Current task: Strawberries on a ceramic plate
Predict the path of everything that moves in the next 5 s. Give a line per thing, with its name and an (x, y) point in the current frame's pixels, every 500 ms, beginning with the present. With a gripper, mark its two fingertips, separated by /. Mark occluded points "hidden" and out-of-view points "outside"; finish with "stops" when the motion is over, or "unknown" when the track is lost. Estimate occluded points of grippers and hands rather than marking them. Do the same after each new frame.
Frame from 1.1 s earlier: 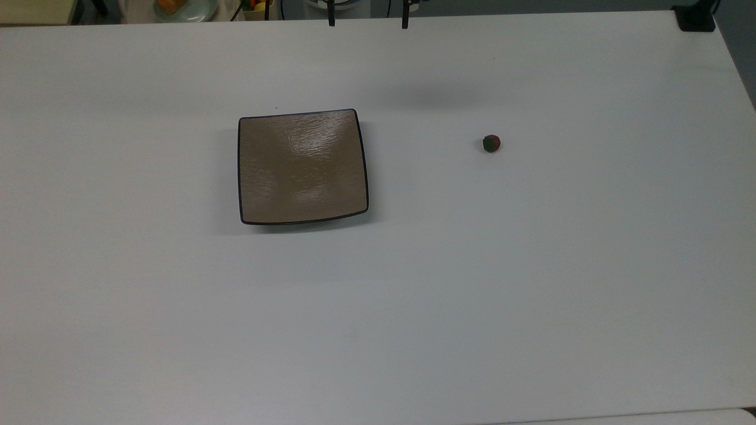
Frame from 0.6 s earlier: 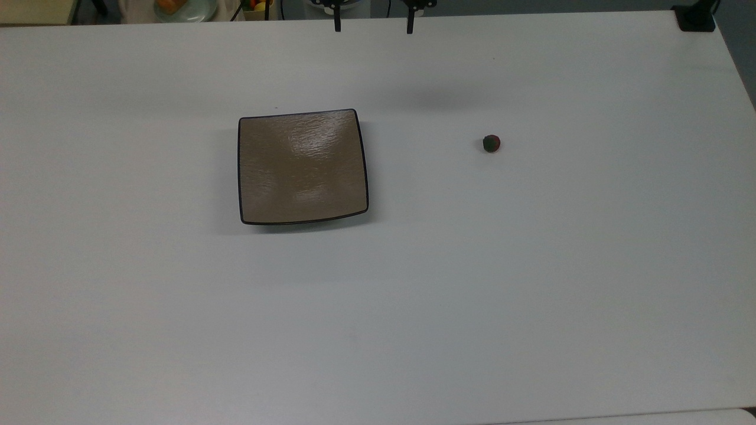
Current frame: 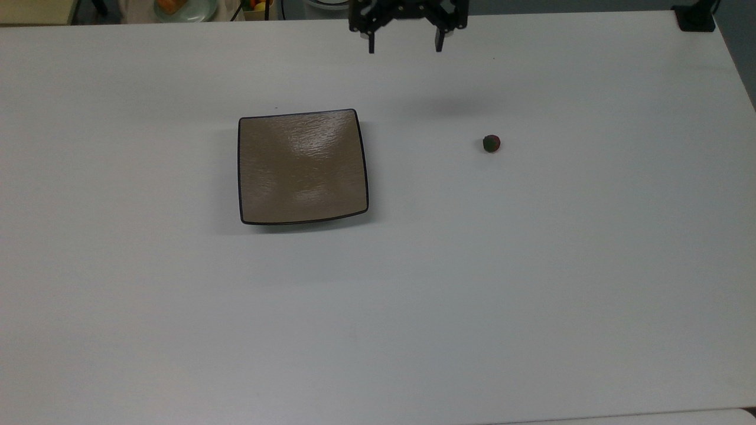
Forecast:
red strawberry: (491, 143) (491, 143) (491, 143) (491, 143) (491, 143) (491, 143) (491, 143) (495, 143) (492, 127) (454, 80) (389, 39)
gripper: (371, 47)/(432, 46) (410, 78)/(464, 73) (442, 113)/(492, 105) (465, 142)/(512, 131) (478, 144)/(521, 129) (474, 148)/(515, 133) (482, 149)/(507, 139) (487, 148)/(502, 142) (490, 140)/(507, 134) (449, 82)/(469, 78) (377, 42)/(401, 40)

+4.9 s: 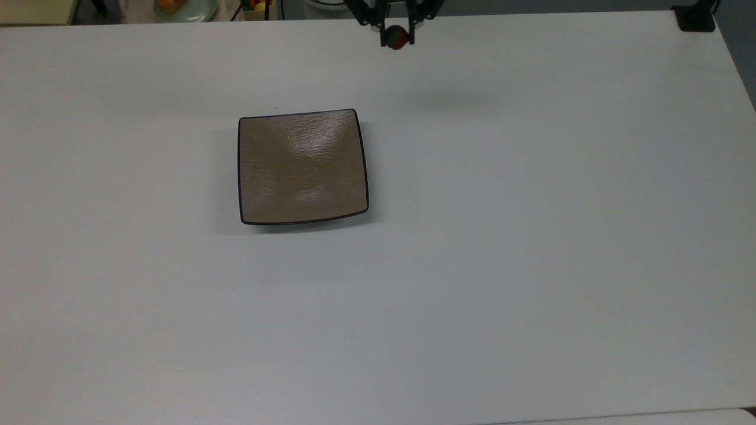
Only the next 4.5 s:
red strawberry: (397, 38) (328, 46) (292, 81) (296, 142) (315, 173) (311, 171) (318, 173) stops
gripper: (386, 43)/(410, 41) (319, 50)/(343, 48) (281, 85)/(303, 81) (287, 145)/(307, 142) (307, 176)/(326, 173) (296, 178)/(334, 170) (281, 135)/(335, 124) (274, 36)/(335, 28) (299, 24)/(362, 22) (301, 29)/(365, 28)

